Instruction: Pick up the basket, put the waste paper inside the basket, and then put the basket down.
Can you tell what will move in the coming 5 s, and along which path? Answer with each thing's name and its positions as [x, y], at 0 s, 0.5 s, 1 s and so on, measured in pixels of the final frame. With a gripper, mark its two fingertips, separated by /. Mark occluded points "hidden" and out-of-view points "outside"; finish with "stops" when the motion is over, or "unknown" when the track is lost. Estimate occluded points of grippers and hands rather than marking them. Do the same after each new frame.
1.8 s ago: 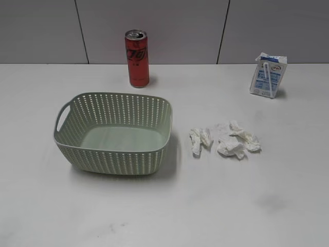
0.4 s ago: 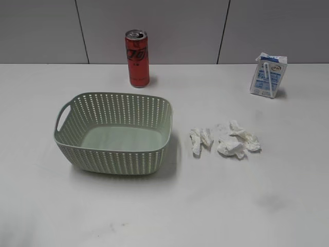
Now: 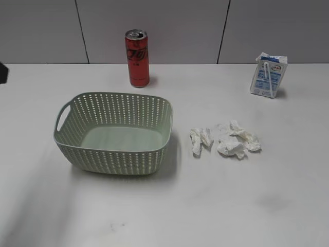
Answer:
green perforated plastic basket: [114, 133] [114, 133] [114, 133] [113, 133] [100, 139] [87, 144] [81, 146] [80, 146] [79, 146] [78, 147] [76, 149]
crumpled white tissue: [200, 140] [200, 140] [200, 140] [200, 140] [200, 140] [200, 140] [200, 140] [200, 140] [200, 140] [201, 140] [189, 122]
robot's left gripper: outside/[1, 76] [37, 92]/[64, 99] [56, 124]/[79, 129] [67, 130]/[73, 132] [60, 125]/[60, 125] [43, 127]/[43, 127] [31, 149]/[31, 149] [31, 148]/[31, 148] [29, 148]/[30, 148] [25, 148]/[25, 148] [24, 149]/[24, 149]
robot's right gripper: outside outside outside outside outside outside outside [308, 118]/outside [203, 119]/[222, 112] [190, 143]/[207, 137] [199, 125]/[200, 124]

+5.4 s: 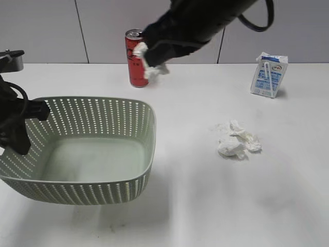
crumpled white tissue: [150, 62] [96, 146] [99, 155] [103, 163] [103, 162] [103, 162] [100, 164] [94, 169] [93, 169] [94, 168] [95, 166]
crumpled white tissue: [231, 148] [231, 148] [231, 148] [231, 148] [232, 149] [228, 130] [195, 119] [134, 145] [122, 142] [120, 136] [123, 135]
robot's right gripper: [154, 64]/[154, 64] [77, 135]/[97, 121] [146, 56]/[175, 47] [218, 136]/[242, 128] [216, 155]/[236, 149] [226, 147]/[228, 146] [153, 70]/[155, 69] [96, 133]/[117, 120] [144, 74]/[170, 60] [241, 80]/[266, 72] [233, 138]/[255, 131]

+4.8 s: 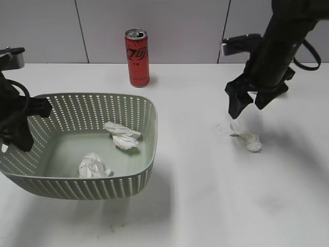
green perforated plastic basket: [78, 146] [78, 145] [78, 145] [78, 146] [77, 150] [77, 151] [75, 154] [75, 155] [75, 154] [75, 153] [76, 150]
crumpled white tissue: [95, 167] [95, 165] [95, 165] [94, 167] [92, 171] [92, 172] [90, 174] [90, 175] [91, 174] [91, 173] [92, 171]
crumpled white tissue: [123, 135] [123, 134] [123, 134] [123, 136] [122, 140] [122, 141] [121, 144] [121, 144] [122, 143] [122, 142] [122, 139]
robot's left gripper: [27, 146]/[27, 146] [28, 146]/[28, 146] [28, 145]/[28, 145] [26, 149]/[26, 149] [24, 151]/[25, 151] [24, 151]/[24, 151] [22, 154]/[23, 154] [21, 154]/[22, 154] [21, 154]/[22, 154] [22, 153]/[23, 153] [24, 149]/[25, 149]
robot's right gripper: [234, 116]/[257, 109] [235, 148]/[256, 141] [244, 138]/[265, 130] [276, 22]/[306, 13] outside outside outside outside [323, 83]/outside [245, 123]/[269, 115] [235, 139]/[256, 130]

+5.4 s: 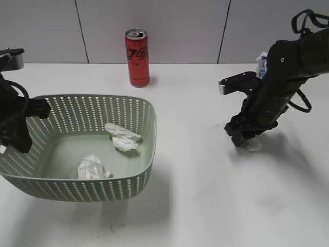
green perforated plastic basket: [77, 147] [78, 146] [79, 150] [79, 154] [82, 149] [110, 122] [141, 109] [153, 114] [155, 117] stops
crumpled white tissue: [93, 168] [95, 166] [95, 170] [95, 173] [97, 169] [121, 140] [147, 124] [157, 127] [158, 130] stops
crumpled white tissue: [123, 137] [124, 134] [124, 139] [125, 143] [125, 139] [147, 114] [167, 104] [174, 109] [174, 112] stops
twisted white tissue: [247, 138] [240, 138] [190, 148] [139, 159] [122, 159] [143, 132] [166, 117] [174, 121] [174, 123] stops
robot's left gripper: [25, 148]/[26, 148] [27, 145]/[27, 145] [29, 151]/[29, 151] [31, 155]/[31, 155] [31, 155]/[31, 155] [55, 118]/[56, 118] [104, 106]/[104, 106] [111, 116]/[112, 116] [97, 119]/[126, 117] [55, 71]/[89, 71] outside
robot's right gripper: [237, 143]/[249, 137] [241, 138]/[241, 138] [170, 50]/[171, 50] [104, 120]/[112, 111] [137, 95]/[161, 76] [273, 52]/[301, 46] outside outside stops

